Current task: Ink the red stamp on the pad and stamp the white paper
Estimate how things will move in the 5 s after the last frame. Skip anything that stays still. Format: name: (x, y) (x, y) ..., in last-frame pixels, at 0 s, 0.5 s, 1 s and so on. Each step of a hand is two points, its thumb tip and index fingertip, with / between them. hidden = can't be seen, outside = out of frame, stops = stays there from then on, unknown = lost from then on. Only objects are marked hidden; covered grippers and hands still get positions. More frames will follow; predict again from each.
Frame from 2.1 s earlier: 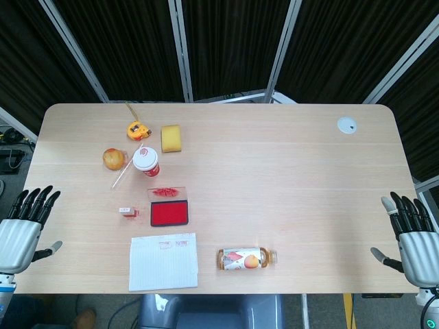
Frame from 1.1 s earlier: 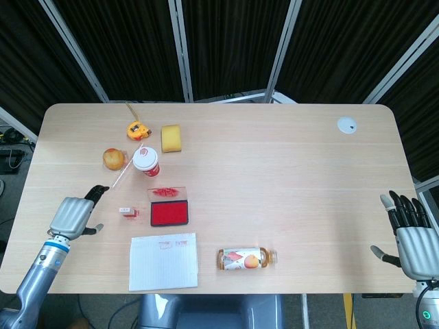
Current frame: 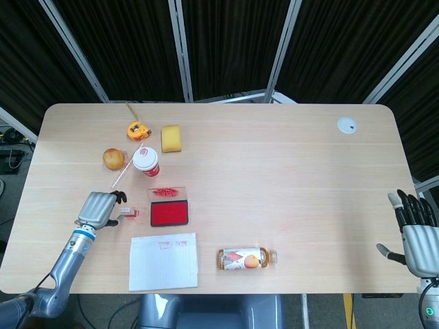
small red and white stamp: (128, 212) (128, 212) (128, 212) (135, 211) (148, 210) (160, 210) (162, 212) (161, 212) (160, 212) (156, 222) (146, 240)
left robot hand: (122, 216)/(126, 202) (127, 215)/(129, 205) (128, 214)/(128, 207) (135, 213)/(134, 206) (148, 213)/(148, 206) (162, 213)/(162, 206) (163, 214)/(163, 206) (163, 215)/(162, 207) (161, 214)/(161, 206) (157, 225)/(157, 217) (146, 244)/(147, 236)
right robot hand: (378, 245)/(390, 194) (380, 243)/(392, 193) (380, 243)/(392, 192) (382, 243)/(395, 192) (384, 242)/(399, 191) (388, 241)/(405, 190) stops

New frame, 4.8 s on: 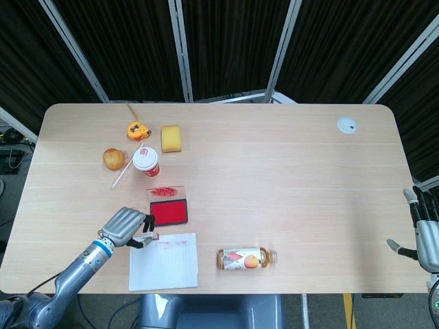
small red and white stamp: (150, 236) (139, 247) (140, 246) (141, 247) (141, 247) (141, 247) (141, 247) (139, 246) (130, 231) (113, 217) (114, 218)
left robot hand: (150, 239)/(152, 231) (139, 251)/(140, 243) (141, 249)/(141, 241) (141, 250)/(143, 242) (141, 251)/(142, 243) (141, 251)/(142, 243) (141, 251)/(142, 243) (139, 249)/(140, 240) (130, 234)/(130, 226) (114, 220)/(112, 211) (115, 221)/(113, 212)

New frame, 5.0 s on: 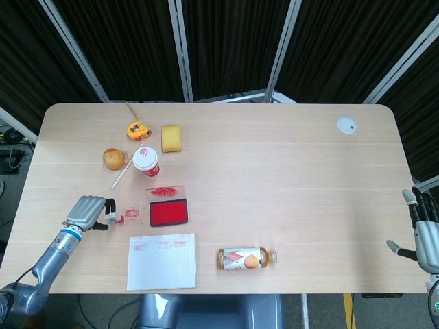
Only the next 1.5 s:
left robot hand: (115, 221)/(113, 212) (114, 220)/(115, 212) (104, 220)/(103, 197) (93, 221)/(91, 182)

